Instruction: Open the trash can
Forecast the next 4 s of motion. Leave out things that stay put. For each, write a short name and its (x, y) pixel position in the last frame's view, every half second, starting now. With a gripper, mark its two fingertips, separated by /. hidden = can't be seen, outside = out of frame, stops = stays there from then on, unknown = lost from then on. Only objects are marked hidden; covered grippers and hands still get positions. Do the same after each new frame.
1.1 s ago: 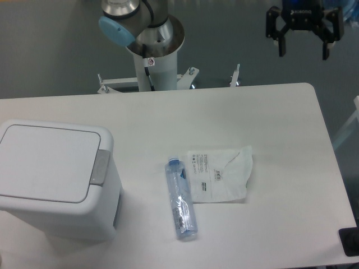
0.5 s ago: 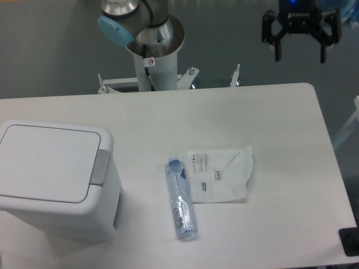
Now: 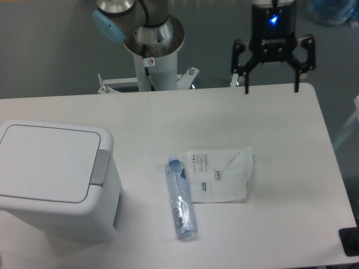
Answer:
white trash can lid: (47, 163) (47, 163) (47, 163) (47, 163) (47, 163) (47, 163) (47, 163) (46, 162) (28, 149)
gripper: (297, 90)/(251, 92) (251, 114)/(208, 119) (213, 144)/(171, 149) (177, 161)/(134, 165) (157, 166)/(114, 168) (149, 167)/(107, 170) (147, 168)/(104, 171) (147, 170)/(105, 174) (147, 171)/(106, 175)

